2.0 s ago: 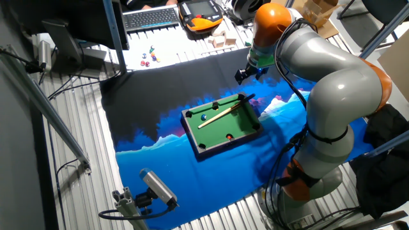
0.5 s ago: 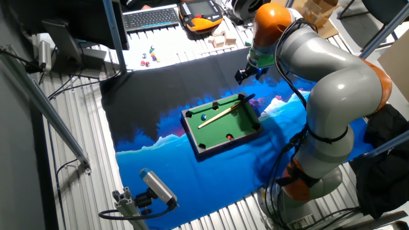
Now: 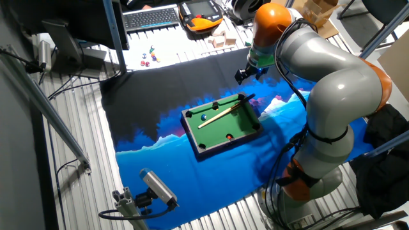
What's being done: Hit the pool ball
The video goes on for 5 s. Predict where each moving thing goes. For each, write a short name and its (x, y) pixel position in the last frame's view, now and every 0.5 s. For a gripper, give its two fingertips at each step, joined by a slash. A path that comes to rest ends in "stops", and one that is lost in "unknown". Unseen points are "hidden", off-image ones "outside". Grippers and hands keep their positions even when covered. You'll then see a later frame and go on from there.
gripper: (239, 82)/(255, 78) (239, 82)/(255, 78) (241, 82)/(253, 81) (244, 83)/(249, 82) (246, 82)/(246, 82) stops

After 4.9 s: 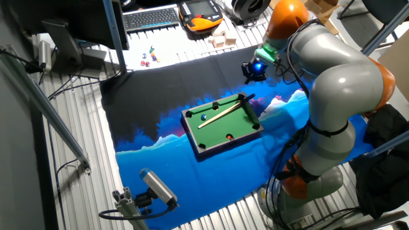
gripper: (246, 82)/(246, 82) (245, 83)/(245, 83) (239, 85)/(241, 87) (236, 87)/(240, 91) (235, 90)/(242, 96) (234, 93)/(241, 99) (233, 92)/(239, 98) (232, 90)/(238, 97) (232, 90)/(238, 97) (233, 92)/(239, 98) (235, 95)/(242, 101)

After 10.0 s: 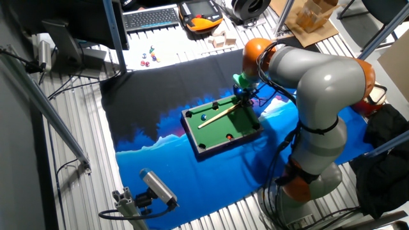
wooden pool cue: (226, 111) (226, 112) (227, 112) (228, 112) (233, 110) (232, 108) (231, 106) (232, 105) (233, 103) (236, 102) (238, 101)
gripper: (237, 101)/(240, 105) (236, 101)/(240, 105) (237, 103)/(239, 106) (237, 103)/(240, 105) (242, 101)/(244, 103) (243, 100)/(245, 103) (243, 100)/(244, 103) (243, 99)/(245, 102) (246, 96)/(247, 99) (249, 95)/(250, 97) (250, 94)/(251, 97)

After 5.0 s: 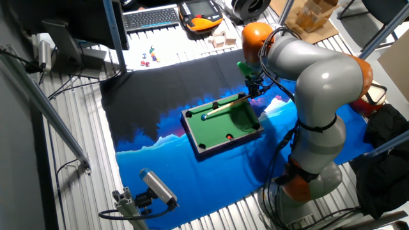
wooden pool cue: (238, 101) (239, 100) (237, 101) (233, 103) (232, 106) (230, 109) (228, 112) (227, 114) stops
blue pool ball: (204, 118) (204, 118) (202, 118) (199, 119) (197, 120) stops
gripper: (250, 94)/(251, 97) (251, 94)/(252, 96) (250, 94)/(251, 96) (242, 97)/(243, 100) (241, 96)/(243, 99) (239, 97)/(242, 100) (235, 100)/(238, 102) (232, 102)/(235, 103) (230, 102)/(233, 103) stops

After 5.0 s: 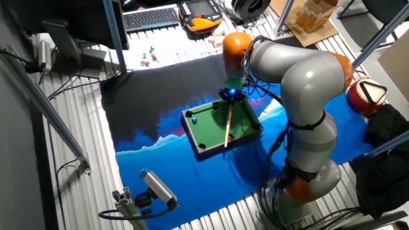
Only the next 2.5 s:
gripper: (228, 103)/(232, 103) (228, 103)/(231, 104) (226, 103)/(232, 104) (224, 103)/(236, 104) (231, 100)/(240, 101) (240, 97)/(243, 97)

